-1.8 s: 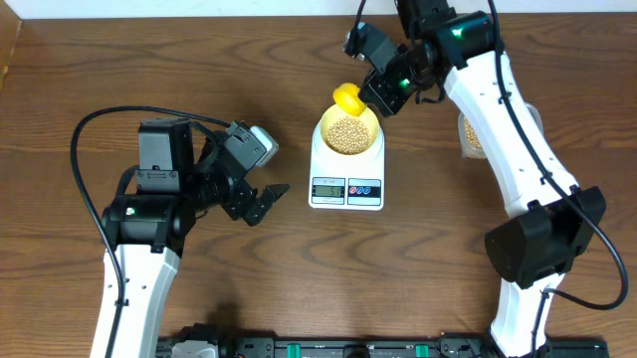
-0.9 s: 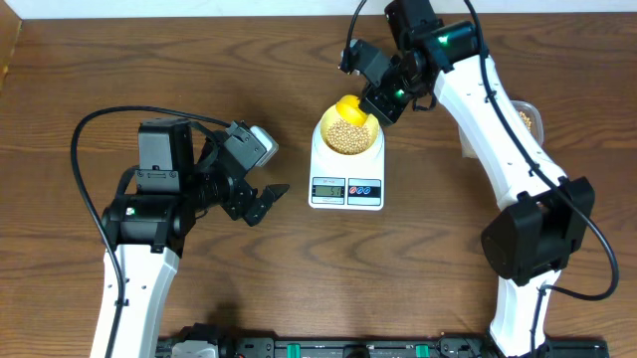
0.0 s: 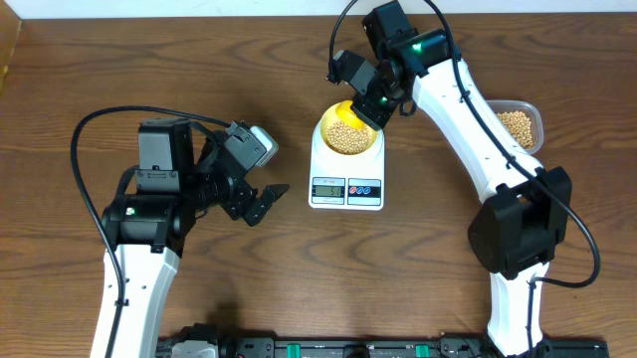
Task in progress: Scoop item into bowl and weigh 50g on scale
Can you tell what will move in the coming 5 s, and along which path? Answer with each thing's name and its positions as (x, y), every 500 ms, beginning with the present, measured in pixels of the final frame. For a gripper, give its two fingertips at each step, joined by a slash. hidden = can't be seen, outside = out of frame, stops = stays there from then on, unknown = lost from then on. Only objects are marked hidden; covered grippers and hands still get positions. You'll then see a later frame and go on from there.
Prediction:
yellow measuring scoop: (360, 111) (360, 116) (359, 121) (356, 123) (358, 123) (367, 115) (399, 104) (460, 100) (520, 95) (528, 96) (527, 100)
robot's right gripper: (359, 112)/(359, 112) (359, 117)/(359, 117) (358, 123)/(358, 123) (351, 126)/(351, 126) (353, 128)/(353, 128) (368, 116)/(368, 116) (402, 91)/(402, 91) (476, 76)/(476, 76) (533, 90)/(533, 90) (528, 94)/(528, 94) (518, 101)/(518, 101)

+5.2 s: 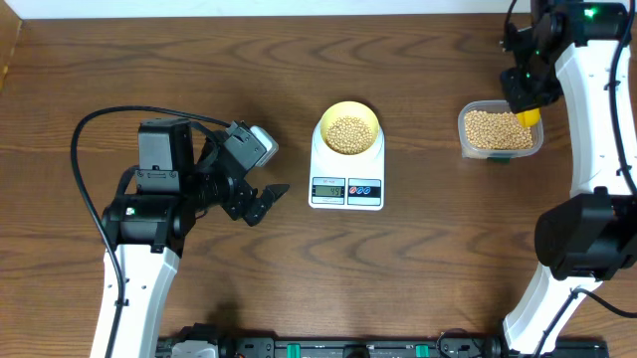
yellow measuring scoop: (530, 104) (501, 79) (472, 53) (434, 47) (477, 84) (499, 102) (496, 111) (489, 117) (492, 118) (477, 107) (448, 92)
robot's right gripper: (525, 103)/(525, 103) (497, 78)/(497, 78) (472, 52)/(472, 52) (437, 42)/(437, 42) (481, 89)/(481, 89) (498, 102)/(498, 102) (491, 111)/(491, 111) (482, 120)/(482, 120) (485, 115)/(485, 115) (498, 113)/(498, 113) (489, 100)/(489, 100)

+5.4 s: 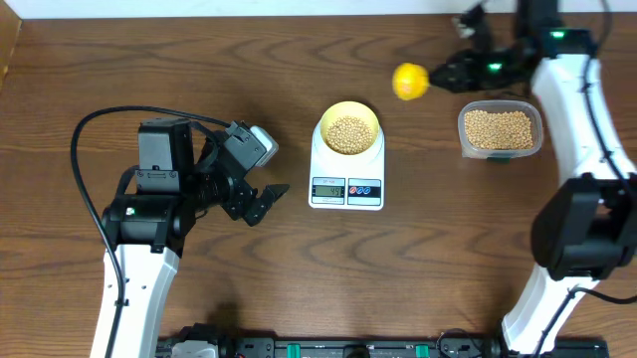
yellow measuring scoop: (425, 80) (398, 88) (372, 97) (360, 106) (354, 112) (359, 103) (383, 81) (420, 58) (488, 72) (541, 88) (529, 104)
robot's right gripper: (423, 78)/(423, 78) (374, 85)/(374, 85) (367, 99)/(367, 99) (359, 112)/(359, 112) (352, 117)/(352, 117) (358, 108)/(358, 108) (391, 75)/(391, 75) (416, 59)/(416, 59) (491, 65)/(491, 65) (544, 86)/(544, 86) (531, 101)/(531, 101)

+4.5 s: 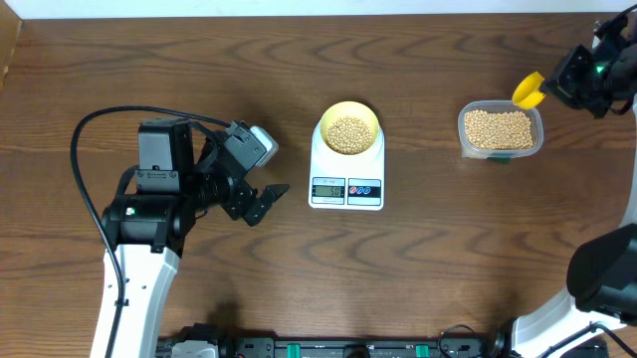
yellow measuring scoop: (541, 88) (529, 104) (530, 100) (526, 112) (530, 124) stops
robot's right gripper: (544, 86)/(544, 86) (531, 101)/(531, 101) (532, 95)/(533, 96) (528, 95)/(531, 98) (515, 108)/(530, 124) (517, 128)/(557, 161) (540, 80)/(585, 113) (547, 76)/(597, 106) (576, 79)/outside (597, 77)/outside (555, 104)/outside

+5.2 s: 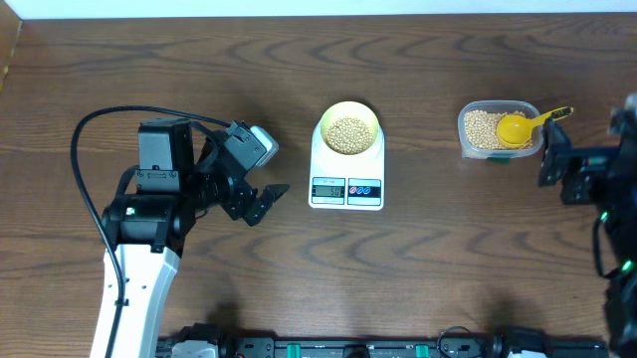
robot's left gripper: (251, 146)/(286, 186) (251, 146)/(286, 186) (251, 146)/(286, 186) (251, 146)/(286, 186) (251, 146)/(286, 186) (251, 146)/(286, 186) (251, 146)/(286, 186) (251, 146)/(286, 186) (233, 124)/(277, 162) (191, 157)/(246, 165) (184, 190)/(238, 192)
robot's right gripper: (546, 122)/(629, 116) (493, 177)/(563, 163) (480, 195)/(542, 185) (487, 200)/(547, 197) stops

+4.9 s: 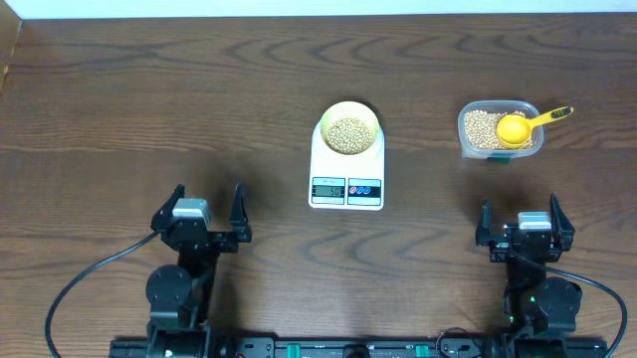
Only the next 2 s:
robot's left gripper: (184, 186)/(238, 188) (186, 200)/(237, 200) stops

